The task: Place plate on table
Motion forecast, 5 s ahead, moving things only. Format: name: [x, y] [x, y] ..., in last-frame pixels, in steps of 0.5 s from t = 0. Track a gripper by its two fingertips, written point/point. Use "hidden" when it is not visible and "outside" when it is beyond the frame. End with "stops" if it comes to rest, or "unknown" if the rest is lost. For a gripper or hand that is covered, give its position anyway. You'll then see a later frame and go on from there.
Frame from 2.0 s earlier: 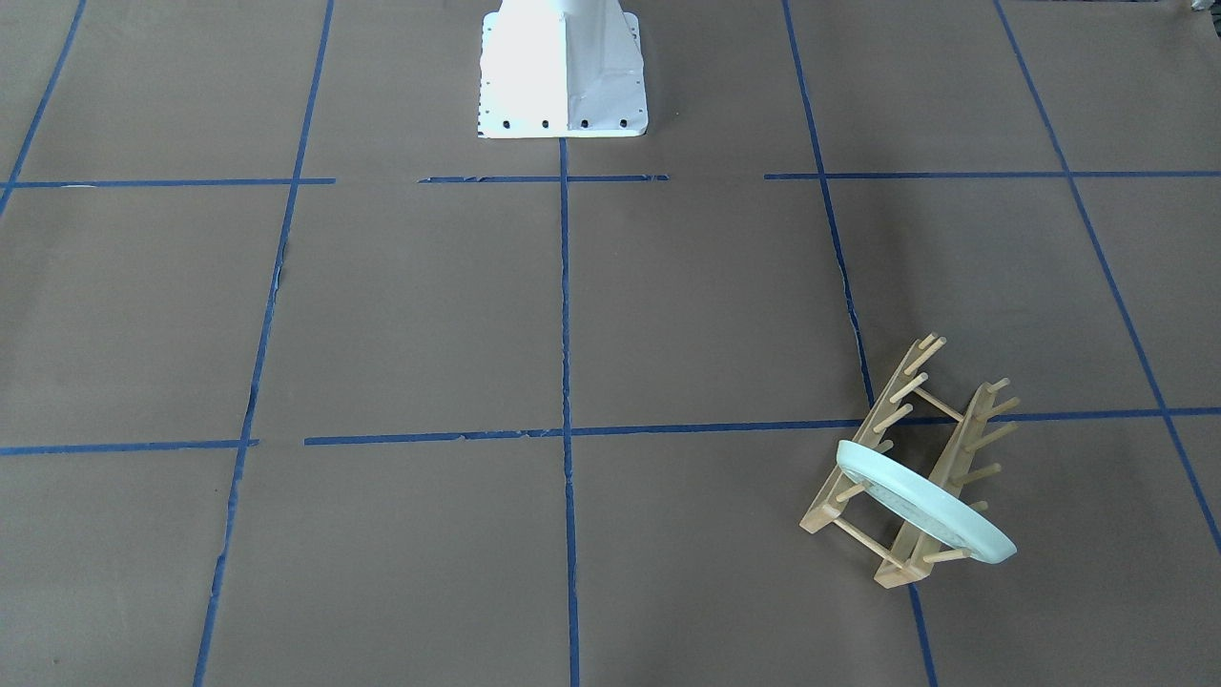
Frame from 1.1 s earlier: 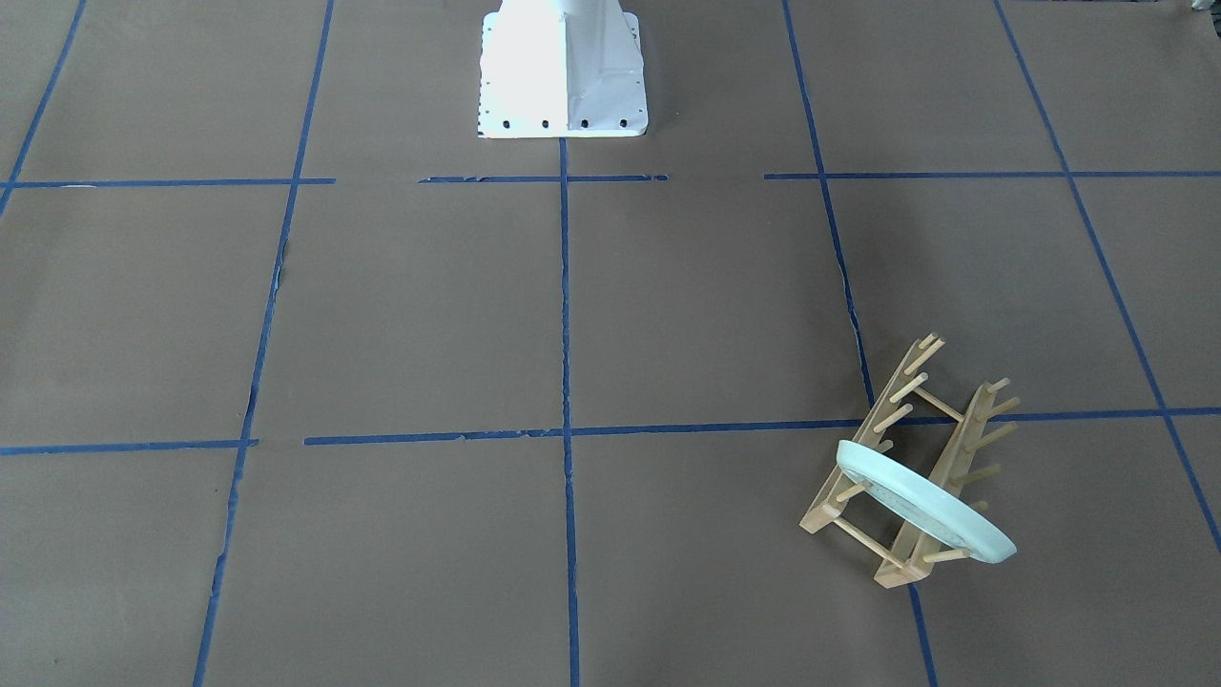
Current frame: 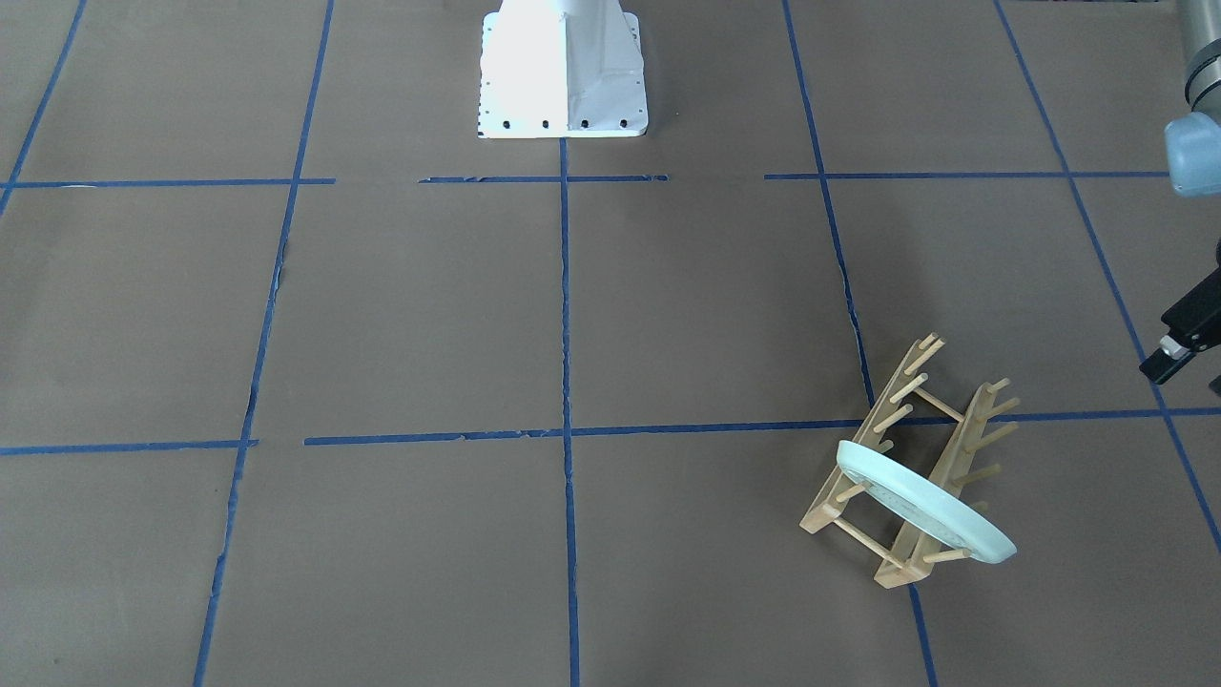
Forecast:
pale green plate: [925, 502] [925, 502] [925, 502] [925, 502] [925, 502] [925, 502] [925, 502] [925, 506] [930, 499] [935, 488] [939, 471]
robot's left gripper: [1219, 393]/[1154, 377] [1097, 407]/[1060, 400] [993, 427]/[990, 432] [933, 452]/[942, 465] [915, 468]/[918, 477] [912, 477]/[913, 484] [913, 482]/[913, 489] [915, 486]/[915, 488] [931, 489]/[931, 490] [943, 481]/[943, 481] [956, 450]/[956, 450]

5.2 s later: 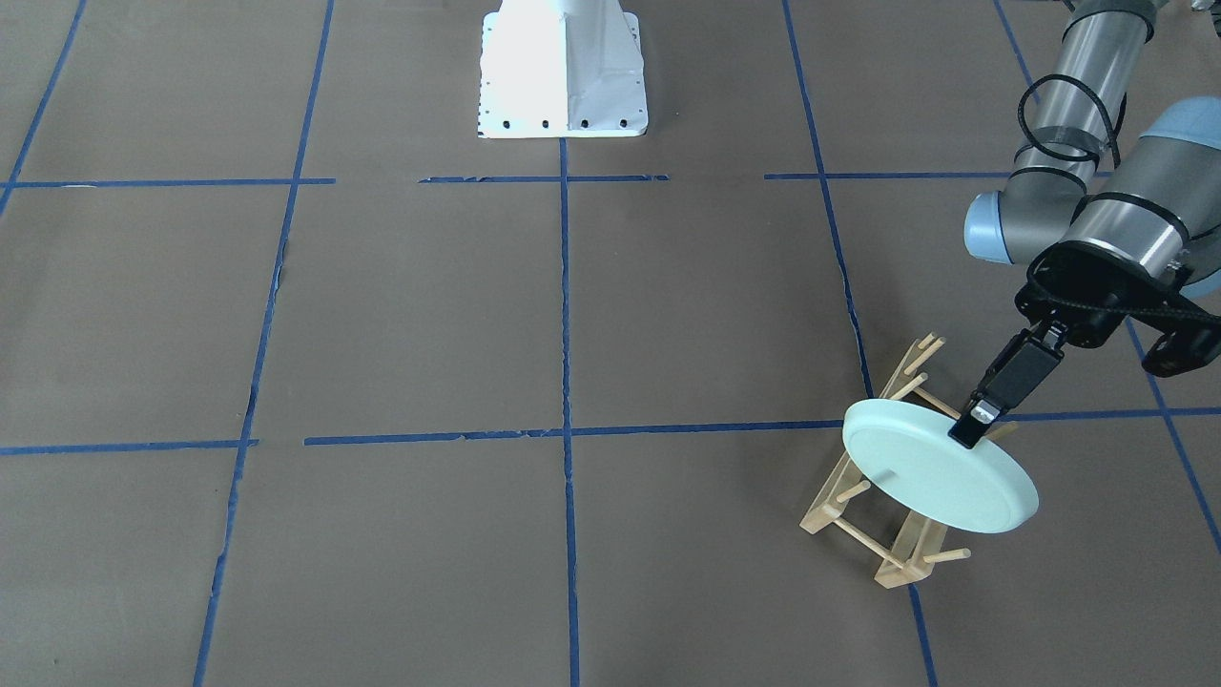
pale green plate: [941, 466] [948, 451] [971, 427] [1013, 383] [1006, 337] [950, 289] [883, 280] [817, 272] [760, 269] [741, 286] [723, 304]
robot's left gripper: [959, 442]/[960, 441] [984, 419]/[985, 418] [1049, 404]/[1051, 404] [1056, 344]/[1057, 343] [1017, 270]/[1017, 269] [932, 234]/[931, 233] [823, 221]/[821, 220] [725, 231]/[722, 230] [684, 234]/[682, 234] [672, 250]/[670, 250] [669, 257]/[667, 257]

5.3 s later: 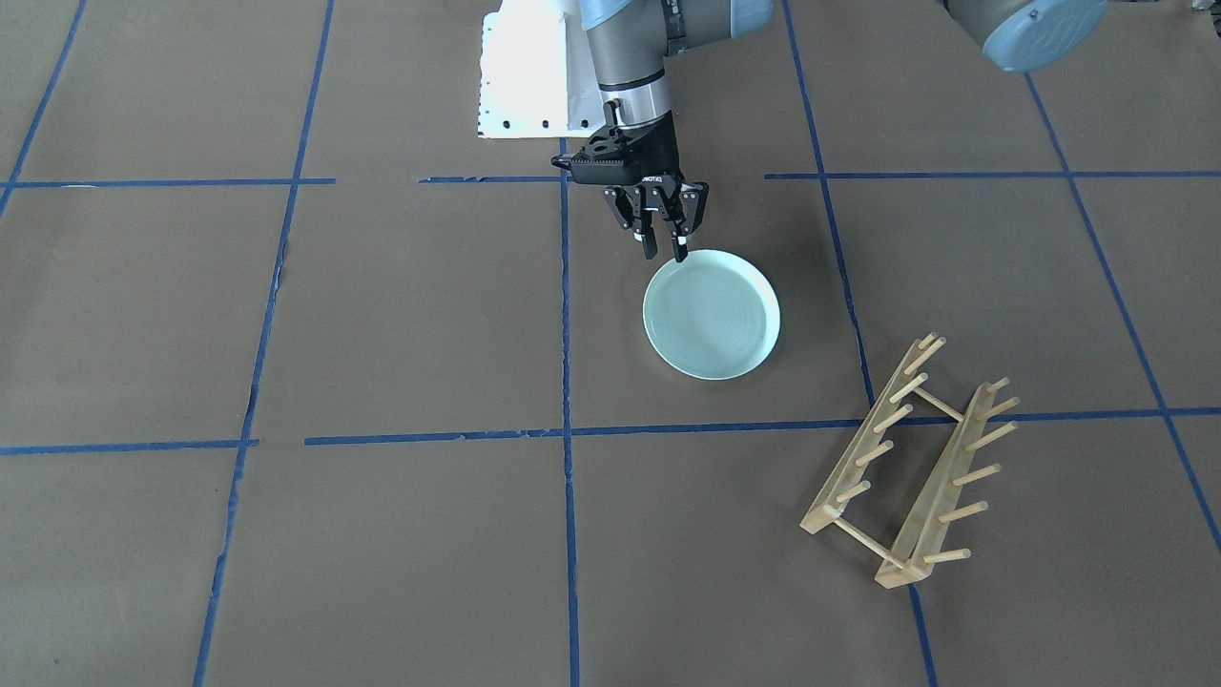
robot's left gripper: [681, 261]/[655, 258] [685, 239]/[625, 232] [693, 225]/[622, 213] [810, 267]/[720, 245] [1036, 304]/[926, 275] outside/[1163, 257] outside outside outside stops

